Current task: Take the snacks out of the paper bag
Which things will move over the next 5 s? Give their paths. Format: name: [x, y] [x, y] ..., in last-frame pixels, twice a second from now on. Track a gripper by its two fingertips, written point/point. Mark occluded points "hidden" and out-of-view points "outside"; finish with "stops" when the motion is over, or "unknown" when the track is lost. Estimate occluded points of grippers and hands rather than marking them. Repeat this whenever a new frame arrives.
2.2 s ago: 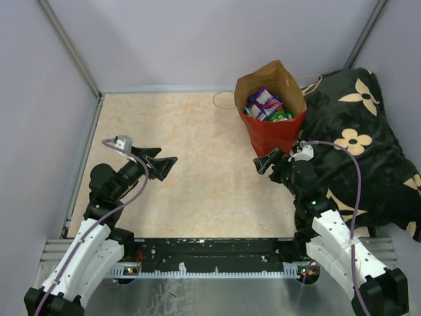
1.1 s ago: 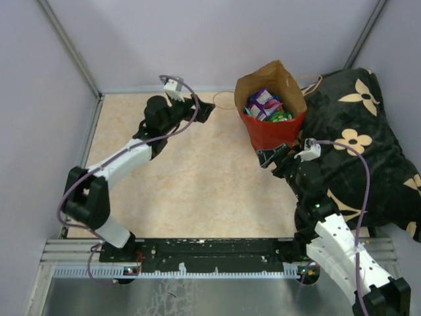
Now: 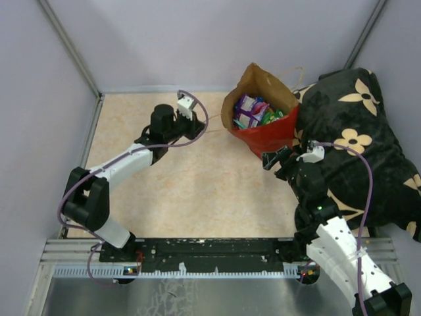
red paper bag: [261, 113] [234, 129] [228, 135] [228, 135] [228, 135] [230, 135] [232, 136] [233, 136] [234, 136] [234, 132] [233, 124]
purple candy packet: [250, 111] [215, 133] [201, 146] [201, 146] [203, 147] [208, 150] [214, 153] [218, 155] [221, 157] [222, 153] [219, 145]
green candy packet: [271, 117] hidden [208, 157] [208, 157] [212, 157] [225, 157] [237, 156] [244, 155] [249, 152] [249, 147] [247, 140]
green candy packet: [267, 118] hidden hidden hidden hidden hidden [236, 155] [237, 155] [241, 154] [241, 149] [239, 141]
teal snack packet: hidden [218, 151] hidden hidden hidden hidden [252, 160] [255, 158] [261, 154] [262, 148] [259, 140]
robot's left gripper: [205, 125]/[205, 125] [178, 164]/[191, 163] [178, 133]/[194, 144] [207, 144]/[211, 166] [173, 120]/[194, 127] [169, 123]/[190, 127] [154, 126]/[176, 126] [172, 119]/[189, 120] [188, 111]/[202, 110] [198, 114]/[202, 113] [201, 99]/[202, 99]
robot's right gripper: [263, 153]/[281, 161] [265, 152]/[283, 161] [264, 154]/[282, 162] [248, 152]/[270, 158] [271, 147]/[279, 156] [271, 145]/[274, 149] [280, 130]/[282, 132] [274, 107]/[276, 109] [271, 106]/[273, 108] [270, 105]/[272, 106] [267, 94]/[270, 96]

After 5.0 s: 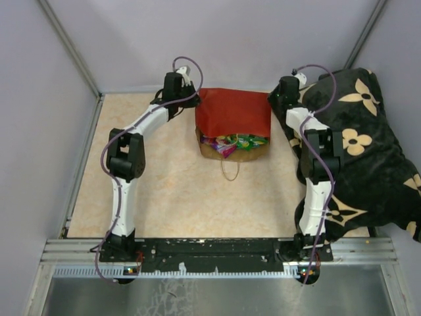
robot's left gripper: [201, 100]/[202, 100] [184, 113]/[196, 114] [186, 129]/[196, 129] [175, 134]/[188, 134] [170, 160]/[188, 165] [181, 134]/[200, 139] [177, 139]/[196, 141] [180, 145]/[192, 146] [185, 145]/[185, 145] [178, 155]/[184, 155] [176, 159]/[194, 160]
robot's right gripper: [268, 95]/[269, 96] [265, 102]/[282, 112] [266, 125]/[277, 130] [266, 123]/[284, 132] [260, 124]/[281, 130] [264, 127]/[287, 133] [266, 128]/[289, 135] [266, 129]/[289, 135] [267, 130]/[290, 137] [229, 152]/[250, 150] [219, 165]/[241, 163]

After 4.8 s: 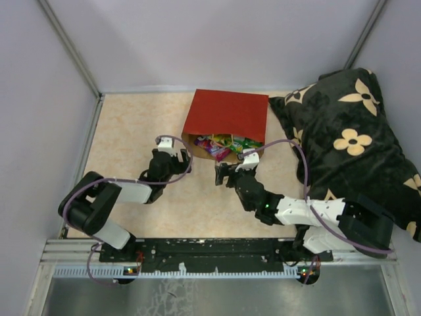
red paper bag: [226, 126] [226, 126] [227, 126] [227, 125] [229, 122] [233, 113] stops
purple candy packet: [213, 147] [213, 147] [214, 148] [214, 148] [215, 145] [219, 135] stops
green candy packet: [241, 143] [241, 143] [241, 143] [241, 144] [242, 142] [244, 133] [245, 132] [244, 131] hidden hidden hidden
green candy packet: [232, 144] [232, 144] [232, 144] [233, 144] [234, 142] [237, 133] [237, 132] [236, 131] hidden hidden hidden
yellow candy packet: [222, 139] [222, 139] [222, 139] [222, 140] [223, 137] [225, 127] [225, 125] [225, 123] hidden hidden hidden
teal snack packet: [253, 144] hidden hidden hidden [253, 142] [255, 133] [255, 133] [255, 133] hidden hidden hidden
robot's left gripper: [173, 158]/[191, 158] [176, 157]/[194, 157] [178, 144]/[197, 144] [177, 143]/[191, 144] [186, 134]/[186, 134] [190, 119]/[190, 119] [187, 120]/[187, 120] [171, 138]/[190, 139] [194, 154]/[208, 155] [196, 155]/[209, 155] [209, 144]/[221, 143]
robot's right gripper: [217, 165]/[237, 163] [224, 155]/[249, 148] [255, 147]/[280, 142] [258, 151]/[274, 149] [266, 144]/[267, 144] [270, 134]/[270, 134] [268, 139]/[274, 140] [260, 149]/[279, 151] [220, 127]/[238, 116] [217, 130]/[217, 129] [220, 116]/[220, 116]

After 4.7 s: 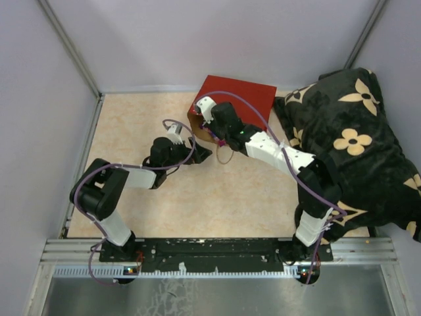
purple candy packet: [217, 132] [219, 133] [226, 139] [227, 140] [218, 134] [205, 136] [188, 151] [177, 148] [170, 141] [167, 135] [157, 129]
green candy packet: hidden hidden [241, 135] [241, 135] hidden [233, 134] stops
green candy packet: hidden hidden [233, 132] [233, 132] hidden [223, 135] stops
yellow candy packet: hidden hidden [226, 128] [226, 128] [221, 126] [215, 125] stops
blue snack packet: hidden hidden [218, 119] [218, 119] [213, 116] hidden [212, 109] stops
robot's left gripper: [199, 152]/[212, 152] [209, 145]/[221, 142] [212, 142]/[222, 139] [216, 142]/[225, 138] [213, 137]/[213, 136] [196, 125]/[196, 125] [179, 147]/[179, 147] [140, 137]/[160, 133] [158, 158]/[178, 158] [160, 146]/[180, 144] [150, 138]/[168, 134]
robot's right gripper: [218, 126]/[218, 125] [223, 114]/[223, 113] [231, 108]/[231, 107] [230, 108]/[230, 108] [227, 112]/[227, 112] [213, 104]/[213, 104] [219, 102]/[220, 102] [211, 101]/[236, 98] [234, 104]/[261, 104] [236, 117]/[261, 116] [239, 120]/[265, 120]

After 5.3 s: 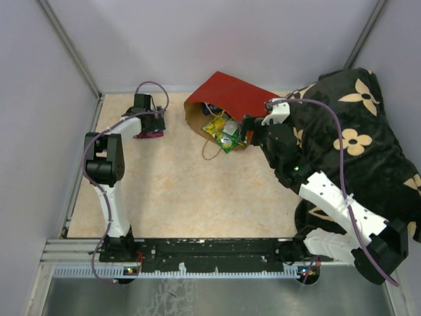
purple candy packet: [150, 124] [138, 119] [126, 112] [121, 112] stops
green candy packet: [232, 131] [232, 131] [232, 131] [232, 131] [232, 131] [232, 131] [233, 132] [233, 136] [218, 145] [158, 145] [155, 140]
robot's left gripper: [143, 131]/[161, 128] [133, 121]/[151, 119] [111, 122]/[129, 119] [104, 120]/[124, 119] [141, 97]/[162, 95] [207, 147]/[220, 148] [224, 125]/[236, 125] [228, 132]/[228, 132] [215, 136]/[215, 136] [143, 137]/[143, 137] [156, 127]/[156, 127]
robot's right gripper: [239, 123]/[264, 122] [240, 145]/[263, 144] [241, 145]/[264, 144] [232, 147]/[253, 146] [230, 138]/[251, 137] [240, 149]/[263, 148] [247, 157]/[270, 156] [246, 154]/[269, 152] [246, 154]/[269, 152] [244, 152]/[268, 150] [238, 157]/[261, 155]

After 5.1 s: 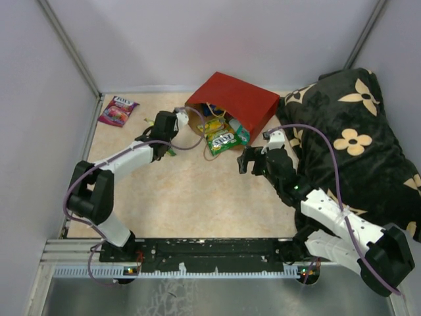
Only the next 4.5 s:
green candy packet: [161, 138] [153, 132] [154, 136] [160, 143] [165, 151] [155, 153] [137, 150] [127, 153] [118, 154] [111, 152]
robot's left gripper: [157, 135]/[157, 135] [147, 133]/[147, 133] [158, 128]/[169, 146] [167, 114]/[186, 121] [170, 151]/[186, 149] [152, 154]/[171, 151] [129, 155]/[147, 148] [120, 159]/[133, 144] [113, 170]/[116, 150] [110, 160]/[109, 141]
robot's right gripper: [238, 158]/[261, 156] [236, 158]/[259, 156] [235, 159]/[257, 156] [235, 159]/[257, 156] [237, 162]/[259, 160] [237, 164]/[259, 161] [234, 165]/[255, 162] [233, 167]/[254, 163] stops

